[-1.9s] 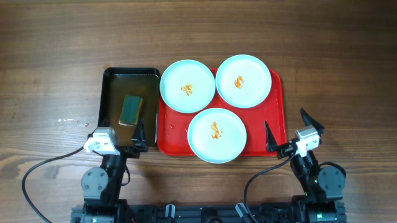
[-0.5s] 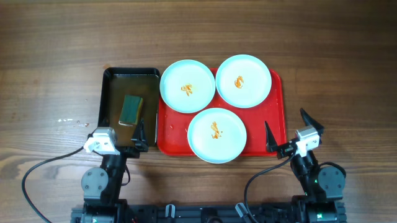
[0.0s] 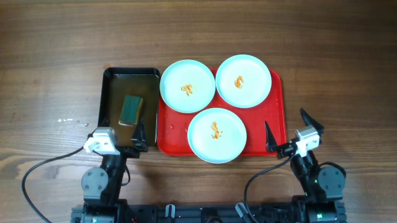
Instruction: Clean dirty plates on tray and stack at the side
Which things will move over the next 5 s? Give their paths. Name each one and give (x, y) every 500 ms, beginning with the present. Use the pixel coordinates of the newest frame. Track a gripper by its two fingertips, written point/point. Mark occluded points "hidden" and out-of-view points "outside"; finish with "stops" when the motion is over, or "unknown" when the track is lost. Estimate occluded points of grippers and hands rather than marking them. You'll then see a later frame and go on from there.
green and yellow sponge: (131, 110) (131, 110) (131, 110) (131, 110) (131, 110) (131, 110) (132, 111) (133, 112) (133, 112) (133, 112) (141, 107)
robot's left gripper: (109, 118)/(140, 118) (109, 118)/(140, 118) (106, 123)/(138, 121) (106, 116)/(138, 111) (111, 93)/(143, 90) (120, 101)/(149, 100) (128, 113)/(144, 112) (135, 113)/(137, 113) (136, 113)/(136, 113) (136, 113)/(136, 113) (141, 109)/(142, 109)
robot's right gripper: (266, 121)/(299, 109) (266, 121)/(299, 109) (268, 121)/(299, 114) (269, 111)/(299, 110) (258, 101)/(285, 101) (258, 101)/(285, 101) (258, 101)/(285, 101) (256, 111)/(277, 113) (238, 128)/(250, 129) (242, 130)/(247, 131) (244, 131)/(245, 131)

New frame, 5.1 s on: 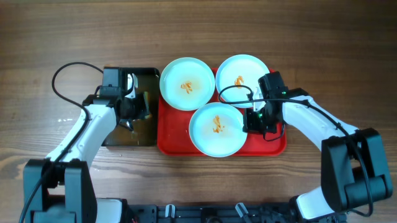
green and yellow sponge: (143, 105) (147, 106) (155, 105) (176, 102) (215, 103) (220, 116) (204, 116) (173, 107) (152, 105) (146, 113) (145, 114)
robot's left gripper: (143, 109)/(143, 109) (146, 109)/(146, 109) (154, 109)/(154, 109) (174, 104)/(174, 104) (215, 106)/(215, 106) (225, 122)/(225, 122) (213, 126)/(213, 126) (191, 104)/(191, 104) (141, 107)/(141, 107) (127, 118)/(153, 114) (134, 111)/(152, 108)

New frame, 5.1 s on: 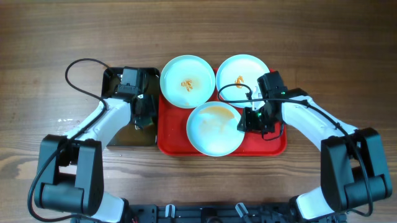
light blue plate: (215, 129) (215, 129) (215, 129) (215, 129) (215, 129) (217, 125) (225, 115) (234, 107) (231, 97) (248, 89) (296, 83)
robot's left gripper: (137, 110)/(150, 108) (134, 114)/(151, 111) (134, 115)/(150, 112) (141, 105)/(150, 103) (132, 120)/(154, 117) (132, 120)/(155, 116) (132, 119)/(155, 115) stops
robot's right gripper: (238, 128)/(246, 129) (238, 128)/(246, 129) (238, 128)/(246, 129) (238, 128)/(246, 129) (237, 128)/(247, 130) (240, 130)/(241, 130) (261, 108)/(261, 108) (251, 99)/(251, 99) (242, 79)/(242, 79) (248, 79)/(248, 79) (309, 89)/(310, 89)

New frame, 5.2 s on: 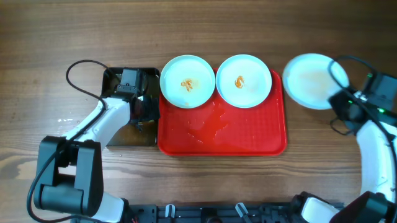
green and yellow sponge: (146, 113) (146, 113) (146, 113) (146, 113) (146, 113) (146, 113) (146, 114) (148, 114) (154, 104) (150, 87) (145, 70)
light blue plate: (316, 81) (320, 95) (316, 100) stops
light blue plate: (243, 81) (243, 81) (243, 81) (243, 81) (243, 98) (232, 120) (233, 121) (233, 122) (231, 122) stops
robot's left gripper: (132, 116)/(156, 112) (132, 116)/(156, 112) (132, 116)/(156, 112) (132, 116)/(156, 112) (132, 116)/(156, 112) (132, 114)/(156, 110) (144, 107)/(148, 106) (147, 110)/(147, 110) (153, 105)/(153, 105) (142, 91)/(143, 91) (141, 65)/(141, 65)
robot's right gripper: (338, 102)/(338, 103) (340, 111)/(344, 119) (278, 90)/(289, 94) (263, 92)/(273, 98) (266, 107)/(267, 107) (259, 122)/(259, 122) (258, 125)/(258, 125) (261, 124)/(262, 124) (257, 125)/(257, 125) stops

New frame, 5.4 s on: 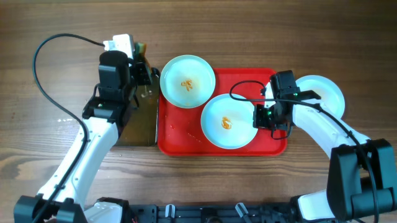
green and yellow sponge: (142, 57) (145, 87) (163, 100) (196, 97) (222, 116) (220, 120) (198, 113) (177, 107) (151, 108) (144, 113) (144, 113)
robot's left gripper: (138, 56)/(138, 56) (139, 81)/(139, 81) (153, 99)/(153, 99) (205, 92)/(205, 92) (235, 121)/(235, 121) (230, 122)/(230, 122) (220, 121)/(220, 121) (196, 100)/(196, 100) (143, 103)/(143, 103) (138, 108)/(153, 107) (146, 105)/(146, 105)

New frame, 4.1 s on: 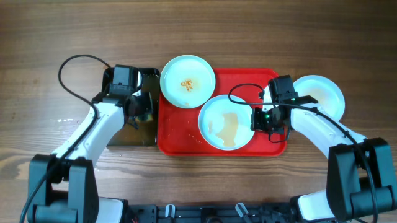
green and yellow sponge: (146, 109) (143, 114) (144, 113) (144, 115) stops
light blue plate: (227, 122) (227, 122) (227, 122) (227, 122) (227, 123) (231, 120) (236, 115) (242, 110) (247, 103) (252, 95) (258, 87)
robot's left gripper: (143, 105)/(143, 105) (138, 106)/(154, 105) (146, 105)/(146, 105) (145, 115)/(145, 115) (144, 122)/(146, 122) (140, 119)/(154, 117) (146, 119)/(147, 119) (140, 119)/(154, 117) stops
robot's right gripper: (253, 127)/(254, 127) (253, 127)/(254, 127) (253, 127)/(254, 127) (253, 127)/(254, 127) (253, 128)/(254, 128) (252, 126)/(255, 127) (253, 126)/(253, 126) (263, 114)/(264, 114) (273, 95)/(274, 95) (249, 82)/(249, 82) (275, 80)/(275, 80)

